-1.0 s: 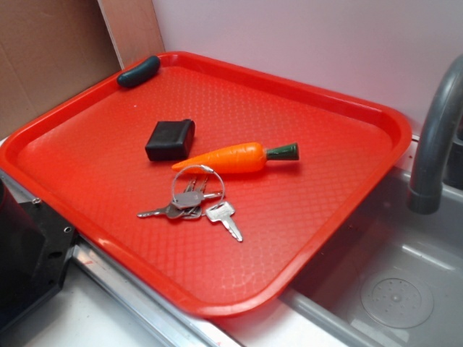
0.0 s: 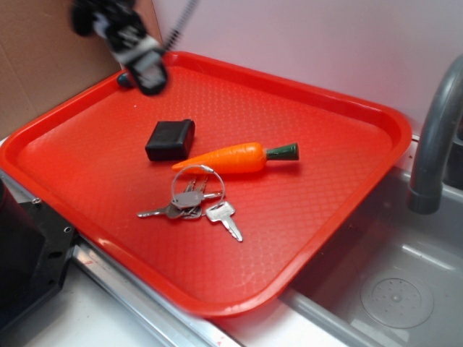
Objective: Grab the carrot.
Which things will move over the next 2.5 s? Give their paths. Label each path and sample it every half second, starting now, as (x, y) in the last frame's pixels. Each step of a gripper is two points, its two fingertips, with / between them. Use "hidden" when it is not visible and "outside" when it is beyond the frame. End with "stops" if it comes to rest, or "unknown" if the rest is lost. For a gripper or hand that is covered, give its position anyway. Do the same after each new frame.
orange toy carrot: (236, 158) (236, 158) (226, 158) (194, 136) (127, 30) (55, 4)
silver keys on a ring: (194, 204) (194, 204) (190, 205) (182, 206) stops
robot's right gripper: (140, 68)/(159, 89) (223, 126)/(246, 157) (241, 159)/(258, 190) (202, 136)/(218, 156) (137, 35)/(162, 45) outside

